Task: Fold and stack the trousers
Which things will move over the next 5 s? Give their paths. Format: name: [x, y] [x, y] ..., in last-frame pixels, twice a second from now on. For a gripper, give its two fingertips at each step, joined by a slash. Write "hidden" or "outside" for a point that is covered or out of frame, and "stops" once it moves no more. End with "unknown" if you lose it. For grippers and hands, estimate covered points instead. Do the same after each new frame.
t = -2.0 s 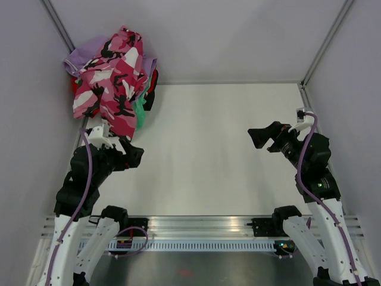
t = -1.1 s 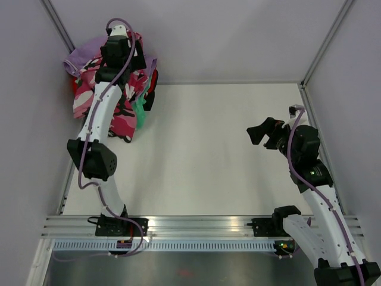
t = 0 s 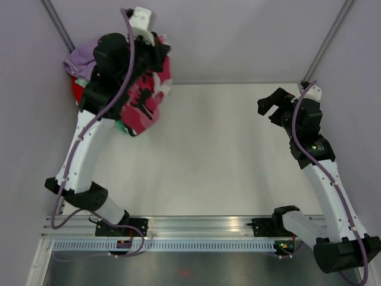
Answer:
pink camouflage trousers: [145, 89] [205, 160] [199, 166] [193, 156] [191, 128] [202, 144] [207, 162] [210, 166] [214, 167] stops
robot's left gripper: [169, 46]/[169, 46] [223, 139]/[223, 139] [165, 138]/[166, 138] [165, 143]/[165, 143] [160, 119]/[160, 119] [153, 132]/[154, 132] [153, 153]/[174, 158] [179, 156]/[197, 162] [161, 183]/[161, 183] [145, 166]/[164, 161] [135, 186]/[149, 176]
robot's right gripper: [260, 101]/[277, 109] [297, 112]/[315, 127] [251, 144]/[268, 150] [223, 162]/[238, 164] [235, 121]/[235, 121] [262, 115]/[262, 115] [253, 157]/[253, 157] [248, 136]/[270, 138] [257, 122]/[276, 129] [259, 132]/[276, 138] [271, 137]/[286, 147]

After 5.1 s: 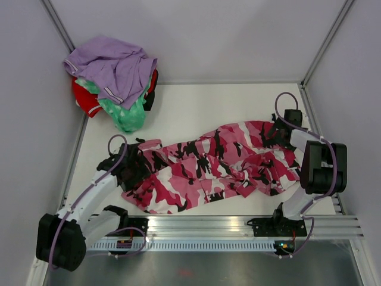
pink camouflage trousers: [213, 167] [212, 169] [211, 170] [211, 170] [211, 170] [208, 171] [207, 171] [207, 171] [207, 170] [206, 167] [207, 163]
robot's left gripper: [134, 186]/[148, 176] [138, 178]/[138, 178] [117, 176]/[133, 161] [114, 161]/[124, 147] [130, 152]/[131, 151] [107, 140]/[107, 140] [99, 155]/[107, 145] [100, 175]/[110, 159] [108, 164]/[108, 164] [103, 138]/[103, 138] [98, 130]/[103, 125]
robot's right gripper: [271, 137]/[286, 147] [275, 139]/[289, 149] [287, 146]/[291, 149] [286, 136]/[294, 143] [272, 126]/[284, 134] [275, 134]/[280, 137] [289, 138]/[289, 138] [276, 119]/[291, 128] [271, 128]/[276, 130] [281, 123]/[281, 123] [294, 116]/[294, 116]

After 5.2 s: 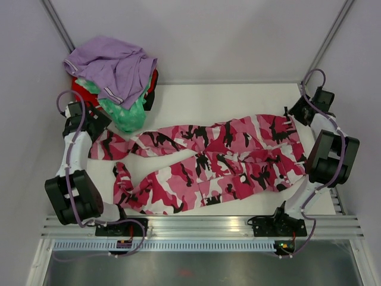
robot's left gripper: [95, 138]/[108, 123] [133, 135]/[148, 123] [152, 139]/[167, 129] [163, 125]/[163, 125] [147, 154]/[162, 143] [93, 158]/[100, 139] [91, 158]/[102, 144] [91, 148]/[105, 139] [99, 138]/[99, 138] [67, 101]/[67, 101] [79, 124]/[81, 122]
robot's right gripper: [289, 112]/[297, 118] [272, 99]/[285, 106] [267, 124]/[280, 131] [266, 128]/[279, 136] [264, 129]/[275, 137] [263, 128]/[274, 137] [262, 128]/[273, 137] [262, 122]/[273, 131] [262, 124]/[272, 133] [269, 122]/[280, 131] [280, 114]/[293, 121]

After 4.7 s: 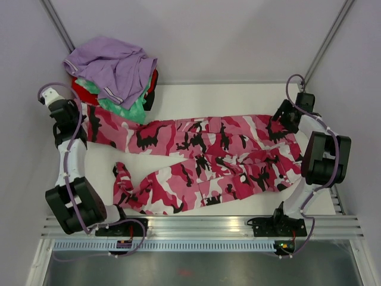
pink camouflage trousers: [200, 157] [204, 159] [204, 159] [206, 159] [209, 158] [210, 158] [210, 158] [210, 158] [210, 158] [208, 162] [207, 162]
robot's left gripper: [74, 112]/[74, 112] [73, 134]/[88, 120] [79, 137]/[95, 123] [110, 147]/[119, 142] [118, 147]/[118, 147] [102, 147]/[102, 147] [116, 160]/[125, 144] [127, 151]/[131, 139] [129, 140]/[129, 140] [113, 149]/[114, 147] [88, 160]/[99, 145]
robot's right gripper: [274, 119]/[286, 127] [280, 116]/[293, 122] [284, 123]/[285, 123] [293, 122]/[293, 122] [292, 124]/[292, 124] [294, 123]/[295, 123] [278, 97]/[295, 104] [262, 103]/[278, 109] [259, 103]/[275, 110] [229, 130]/[245, 133] [229, 136]/[246, 139]

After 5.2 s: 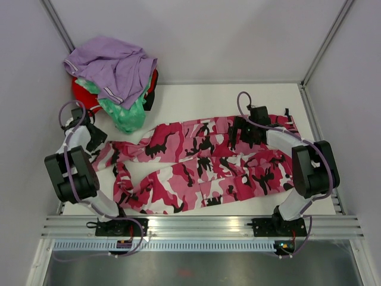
pink camouflage trousers: [206, 162] [206, 162] [202, 160] [202, 160] [202, 160] [202, 160] [202, 160] [202, 160] [202, 160] [201, 160] [198, 159]
robot's left gripper: [91, 156]/[102, 143] [103, 150]/[103, 150] [82, 128]/[82, 128] [67, 134]/[74, 128] [85, 117]/[104, 104] [105, 143]/[124, 131] [114, 165]/[129, 151] [118, 169]/[133, 155] [118, 188]/[130, 171] [119, 179]/[119, 179] [90, 180]/[94, 164]
robot's right gripper: [230, 138]/[246, 141] [231, 132]/[247, 135] [235, 129]/[252, 132] [240, 128]/[257, 132] [252, 115]/[270, 122] [256, 123]/[274, 129] [251, 128]/[268, 135] [251, 132]/[265, 137] [241, 145]/[256, 150] [238, 146]/[253, 151] [238, 143]/[253, 148]

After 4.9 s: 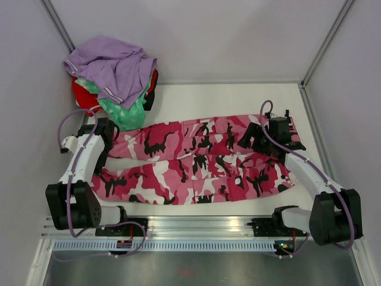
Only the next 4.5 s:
robot's left gripper: [91, 177]/[95, 164] [81, 193]/[85, 175] [90, 200]/[88, 181] [80, 196]/[78, 179] [86, 199]/[86, 184] [84, 185]/[84, 185] [68, 195]/[68, 195] [68, 216]/[65, 197] [78, 146]/[90, 130] [123, 140]/[132, 133]
robot's right gripper: [238, 143]/[253, 148] [239, 139]/[254, 143] [237, 136]/[252, 140] [235, 139]/[250, 143] [234, 139]/[249, 144] [235, 140]/[250, 144] [234, 140]/[249, 144] [233, 139]/[248, 143] [239, 134]/[256, 139] [266, 134]/[274, 138]

